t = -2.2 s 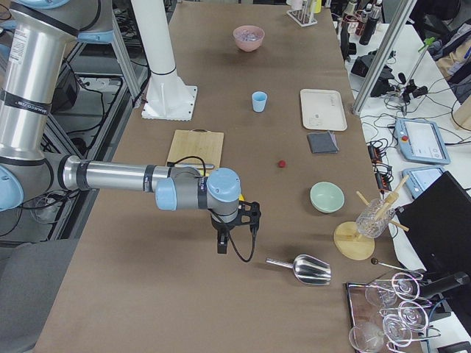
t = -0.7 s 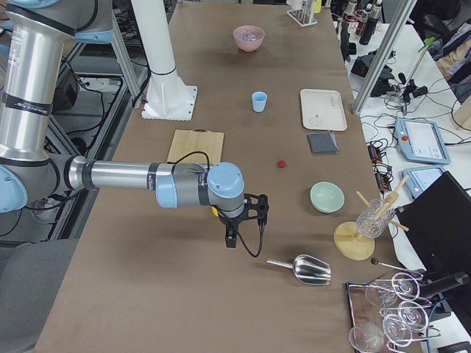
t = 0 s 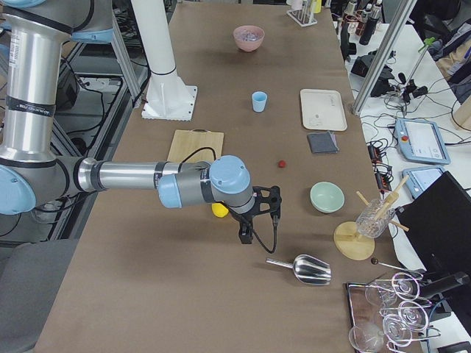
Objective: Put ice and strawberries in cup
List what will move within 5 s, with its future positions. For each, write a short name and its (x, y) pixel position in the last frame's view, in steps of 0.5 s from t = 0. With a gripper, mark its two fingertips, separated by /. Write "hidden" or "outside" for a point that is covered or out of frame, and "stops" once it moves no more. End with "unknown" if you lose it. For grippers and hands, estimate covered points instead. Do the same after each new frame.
robot's left gripper: outside/(261, 2) outside/(264, 2) (273, 3)/(267, 6) (270, 15)/(267, 19) (264, 23)/(260, 29) (258, 29)/(253, 35) (253, 32)/(248, 37) (251, 35)/(248, 39) stops

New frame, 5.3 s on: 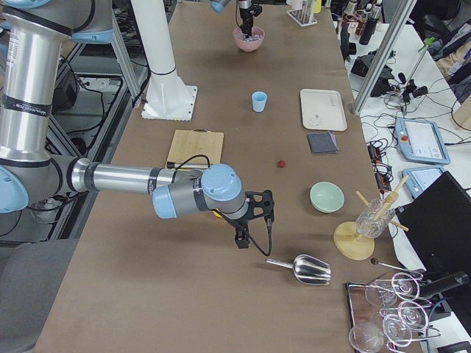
clear ice cube: (248, 37) (248, 37) (248, 37) (252, 34) (256, 30) (257, 27) (259, 24) (262, 29) (267, 37) (271, 44) (270, 52)
robot's left gripper: (250, 39)/(247, 42) (249, 40)/(248, 41) (248, 40)/(248, 40) (252, 36)/(252, 36) (259, 35)/(259, 35) (260, 33)/(260, 33) (260, 28)/(260, 28) (265, 28)/(265, 28) (273, 32)/(273, 32) (274, 48)/(274, 48) (275, 57)/(275, 57)

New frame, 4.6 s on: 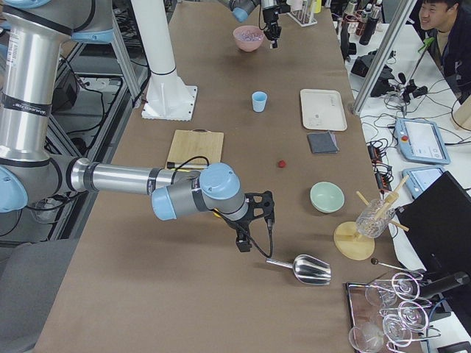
clear ice cube: (272, 46) (269, 54) (266, 62) (265, 70) (267, 79) (268, 88) (265, 92) (263, 93) hidden hidden hidden
robot's left gripper: (275, 51)/(275, 51) (275, 59)/(275, 59) (270, 66)/(269, 66) (266, 77)/(265, 77) (268, 85)/(268, 85) (271, 92)/(271, 92) (268, 96)/(268, 96) (264, 97)/(264, 97) (264, 96)/(262, 97) (266, 91)/(257, 95) (268, 76)/(261, 81)
robot's right gripper: (248, 220)/(249, 246) (247, 220)/(248, 247) (245, 221)/(247, 247) (244, 223)/(245, 250) (244, 224)/(244, 251) (243, 225)/(243, 252) (243, 228)/(242, 255) stops

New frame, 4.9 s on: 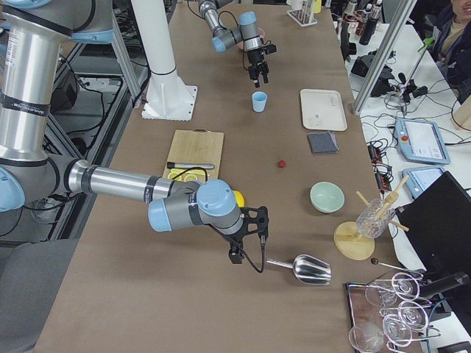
robot's left gripper: (267, 81)/(259, 86) (270, 57)/(263, 63) (270, 34)/(263, 40) (264, 25)/(257, 31) (257, 25)/(251, 32) (253, 33)/(248, 38) (251, 37)/(245, 41) (250, 38)/(245, 42) (249, 41)/(245, 44) stops

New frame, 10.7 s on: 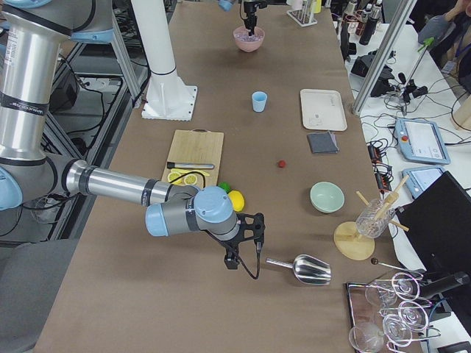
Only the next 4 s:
clear ice cube: (251, 35) (254, 49) (258, 62) (261, 76) (261, 87) (261, 90) hidden hidden hidden
robot's left gripper: (252, 37)/(250, 38) (260, 36)/(258, 36) (264, 54)/(263, 54) (262, 78)/(260, 79) (261, 89)/(260, 89) (262, 92)/(260, 93) (263, 93)/(262, 94) (265, 88)/(261, 89) (271, 66)/(267, 68)

